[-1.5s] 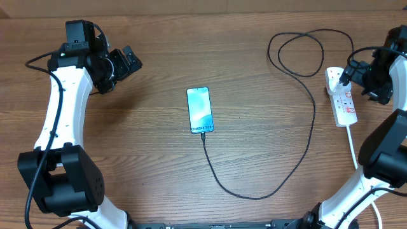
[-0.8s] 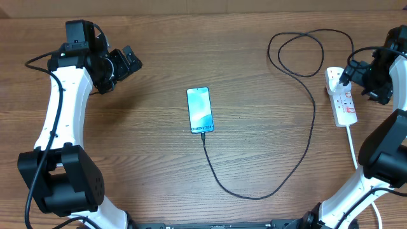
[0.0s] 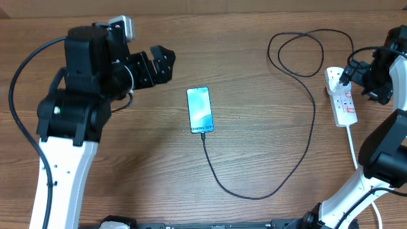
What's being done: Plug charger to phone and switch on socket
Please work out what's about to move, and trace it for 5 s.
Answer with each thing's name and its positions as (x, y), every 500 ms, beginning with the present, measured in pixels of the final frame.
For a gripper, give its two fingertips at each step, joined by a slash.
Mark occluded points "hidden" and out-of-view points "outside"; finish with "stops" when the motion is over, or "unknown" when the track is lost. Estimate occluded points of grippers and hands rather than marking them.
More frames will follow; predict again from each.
robot's left gripper: (139, 64)/(172, 56) (147, 101)/(179, 96) (146, 118)/(175, 115) (138, 108)/(169, 114) (129, 123)/(160, 130) (126, 134)/(156, 136) stops
robot's right gripper: (342, 82)/(370, 97) (342, 82)/(370, 97) (342, 82)/(370, 97) (342, 82)/(370, 97) (342, 82)/(370, 97) (342, 82)/(370, 97) (342, 82)/(370, 97) (342, 82)/(370, 97) (342, 82)/(370, 97) (355, 57)/(389, 73) (340, 48)/(383, 58)

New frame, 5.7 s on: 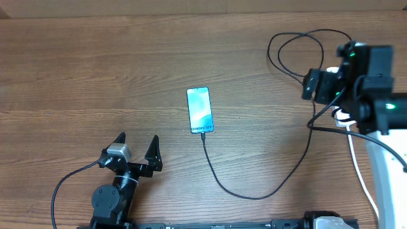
robot's right gripper: (306, 81)/(343, 87) (289, 92)/(320, 97) (274, 112)/(301, 112) (272, 131)/(299, 129) (271, 140)/(298, 138) (273, 140)/(301, 137) (278, 134)/(308, 127) (275, 135)/(306, 126) stops

